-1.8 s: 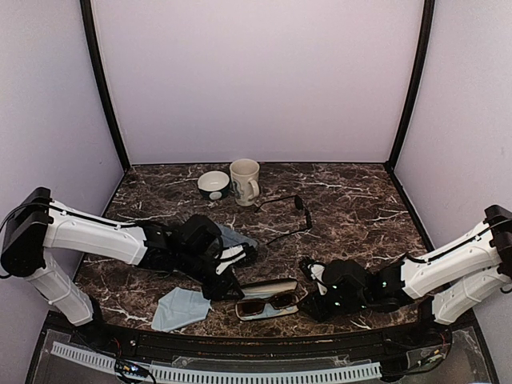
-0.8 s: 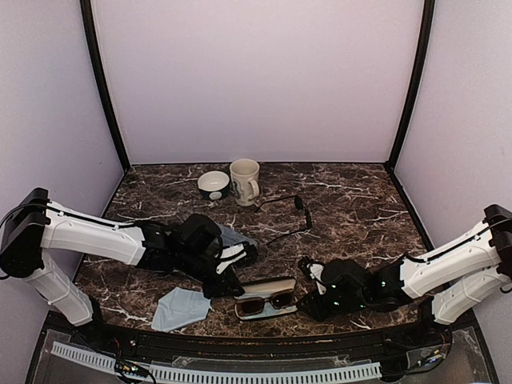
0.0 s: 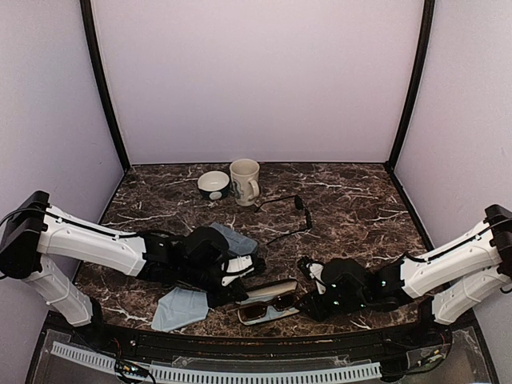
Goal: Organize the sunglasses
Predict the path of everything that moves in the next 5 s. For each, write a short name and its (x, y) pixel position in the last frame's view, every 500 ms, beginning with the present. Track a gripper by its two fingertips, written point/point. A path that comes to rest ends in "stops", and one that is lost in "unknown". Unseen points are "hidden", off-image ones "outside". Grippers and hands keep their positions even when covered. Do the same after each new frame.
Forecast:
brown sunglasses: (269, 307) (269, 307) (269, 307) (269, 307) (269, 307) (267, 307) (266, 309) (265, 310) (262, 310) stops
light blue cleaning cloth: (270, 310) (270, 310) (270, 310) (270, 310) (270, 310) (268, 311) (267, 313) (266, 315) (265, 316) stops
robot's right gripper: (295, 305)/(302, 300) (292, 300)/(301, 295) (288, 299)/(299, 293) (287, 300)/(298, 294) (287, 301)/(299, 296) (287, 303)/(296, 298) (286, 308)/(295, 303) (286, 309)/(295, 305) (286, 310)/(293, 306) (285, 312)/(292, 309) (284, 318)/(292, 314)

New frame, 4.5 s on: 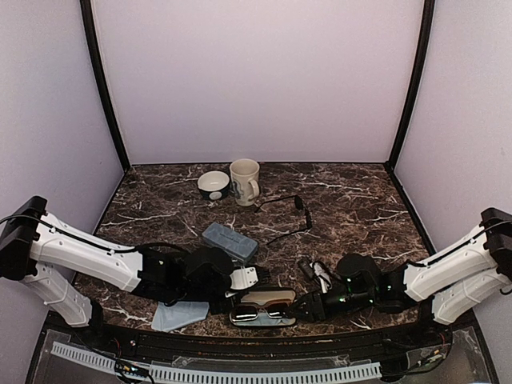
robot's left gripper: (245, 287)/(247, 293) (244, 286)/(245, 291) (243, 283)/(244, 288) (243, 282)/(245, 288) (246, 291)/(248, 296) (249, 291)/(251, 297) (251, 292)/(253, 297) (251, 293)/(253, 298) (252, 295)/(254, 301) (254, 300)/(256, 306) (255, 304)/(258, 310)
robot's right gripper: (285, 313)/(292, 309) (284, 318)/(292, 315) (285, 316)/(295, 311) (287, 298)/(299, 294) (289, 293)/(304, 289) (304, 307)/(313, 306) (297, 315)/(306, 315) (297, 315)/(304, 315) (297, 313)/(302, 313) stops

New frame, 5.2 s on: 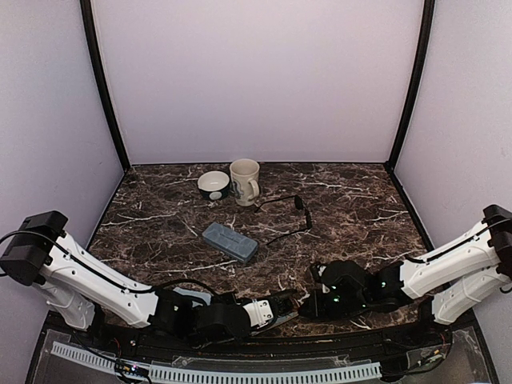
black glasses case: (269, 313) (270, 314) (274, 313) (270, 319) (266, 321) (269, 319) (272, 317) (270, 315) (257, 311) (182, 231) (175, 236)
robot's left gripper: (256, 305)/(258, 311) (258, 306)/(260, 313) (267, 312)/(269, 322) (281, 324)/(283, 340) (267, 353)/(264, 374) (263, 327)/(265, 360) (261, 308)/(279, 344) (259, 312)/(279, 343) (254, 305)/(268, 324) (175, 221)/(194, 225) (167, 236)/(185, 240)
robot's right gripper: (299, 310)/(301, 310) (299, 310)/(300, 310) (299, 311)/(300, 311) (300, 309)/(301, 309) (290, 308)/(291, 308) (295, 305)/(302, 305) (296, 309)/(303, 308) (299, 304)/(306, 304) (305, 293)/(313, 293) (297, 254)/(309, 254) (280, 245)/(296, 243)

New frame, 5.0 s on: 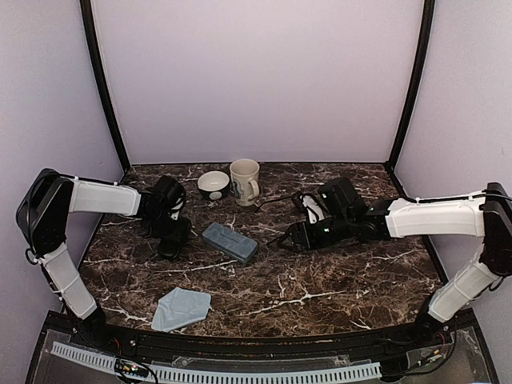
blue-grey glasses case with green lining: (230, 242) (230, 242) (230, 242) (231, 241) (234, 240) (234, 212) (228, 203) (223, 199) (221, 197) (219, 200) (220, 203)
robot's left gripper: (167, 235)/(185, 239) (159, 216)/(187, 220) (157, 211)/(185, 213) (159, 208)/(187, 210) (170, 210)/(195, 210) (200, 205)/(211, 205) (216, 196)/(218, 201) (221, 195)/(218, 201) (222, 195)/(216, 202) (222, 198)/(217, 201) (220, 201)/(216, 205)
robot's right gripper: (279, 244)/(295, 242) (257, 233)/(278, 227) (232, 244)/(254, 229) (234, 260)/(251, 243) (239, 259)/(253, 245) (246, 216)/(260, 211) (239, 222)/(247, 221) (236, 216)/(241, 218) (234, 217)/(238, 218) (233, 220)/(236, 220) (232, 221)/(237, 219)

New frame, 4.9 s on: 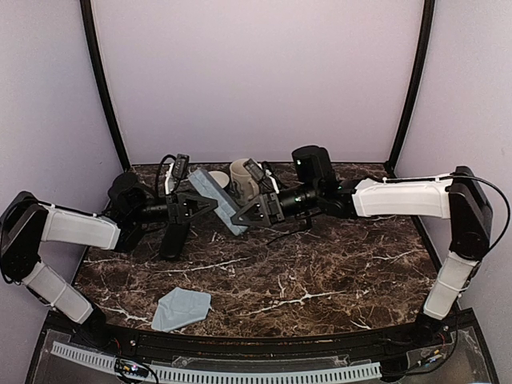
blue-grey glasses case with green lining: (218, 202) (223, 208) (227, 214) (230, 215) (233, 214) (237, 217) (241, 222) (250, 224) (273, 226) (280, 257) (276, 272)
robot's left gripper: (221, 201)/(217, 204) (223, 206)/(221, 211) (227, 213)/(224, 219) (229, 216)/(226, 224) (229, 216)/(226, 224) (230, 220)/(226, 229) (233, 225)/(230, 232) (235, 226)/(233, 233) (224, 236)/(231, 242) (196, 217)/(218, 218) (178, 218)/(203, 218)
robot's right gripper: (232, 221)/(237, 220) (226, 221)/(235, 218) (233, 227)/(238, 225) (241, 224)/(244, 226) (249, 220)/(253, 224) (254, 215)/(261, 217) (250, 220)/(254, 218) (256, 218)/(259, 216) (285, 220)/(289, 218) (288, 247)/(290, 243) (281, 260)/(282, 254)

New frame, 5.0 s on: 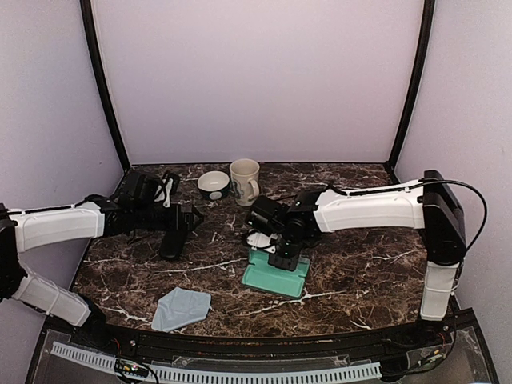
blue-grey glasses case with green lining: (276, 273) (269, 265) (258, 254) (248, 248) hidden hidden (248, 231) (243, 241) stops
robot's left gripper: (177, 219)/(203, 218) (165, 223)/(193, 223) (161, 223)/(189, 223) (160, 223)/(188, 223) (160, 224)/(188, 224) (158, 223)/(186, 223) (160, 223)/(188, 223) (161, 223)/(188, 223) (159, 232)/(186, 233) (153, 256)/(179, 256) (154, 253)/(181, 253)
robot's right gripper: (281, 260)/(283, 254) (276, 250)/(277, 245) (261, 239)/(262, 237) (251, 221)/(252, 217) (243, 229)/(244, 217) (241, 230)/(247, 217) (242, 227)/(251, 222) (233, 248)/(241, 243) (232, 258)/(242, 250) (208, 283)/(218, 275) (204, 300)/(211, 293)

